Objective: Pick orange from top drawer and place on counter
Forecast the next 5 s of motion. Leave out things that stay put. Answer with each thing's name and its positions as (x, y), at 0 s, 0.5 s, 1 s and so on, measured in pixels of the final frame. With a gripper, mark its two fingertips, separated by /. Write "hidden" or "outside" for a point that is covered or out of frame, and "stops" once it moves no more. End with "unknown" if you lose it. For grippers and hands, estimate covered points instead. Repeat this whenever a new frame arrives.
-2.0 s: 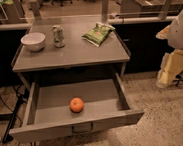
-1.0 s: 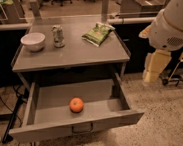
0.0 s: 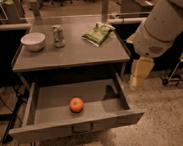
robot gripper: (134, 88)/(127, 41) (122, 92)/(118, 47) (116, 96)/(112, 52) (97, 104)/(96, 66) (91, 106)/(91, 72) (87, 106)/(87, 74) (76, 105)/(77, 75) (75, 106)/(76, 76) (72, 109)/(73, 80) (72, 108)/(74, 82) (72, 111)/(75, 84)

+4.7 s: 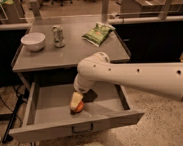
orange: (77, 105) (77, 105) (77, 105) (77, 105) (77, 105) (77, 104) (77, 104) (78, 100) (80, 96) (82, 91) (87, 82)
robot gripper: (73, 109)/(76, 83) (72, 111)/(75, 85) (71, 113)/(75, 88) (71, 115)/(74, 90) (71, 116)/(74, 92) (72, 114)/(74, 96) (72, 112)/(75, 99) (74, 108)/(76, 95) (75, 105)/(77, 91) (77, 100)/(79, 86) (82, 91)/(84, 77)

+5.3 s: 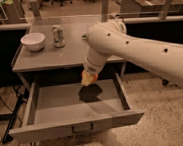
orange: (90, 76) (94, 69) (98, 60) (99, 51) (92, 39) (93, 39) (91, 41) (89, 43) (85, 46) (84, 48) (84, 48)
robot gripper: (85, 85)/(87, 71) (89, 78)/(91, 63) (93, 70)/(95, 55) (93, 60)/(95, 46) (87, 47)/(89, 34) (88, 47)/(90, 35) (86, 49)/(88, 37) (85, 51)/(86, 38) (82, 54)/(83, 42) (81, 56)/(83, 44) (81, 56)/(83, 44)

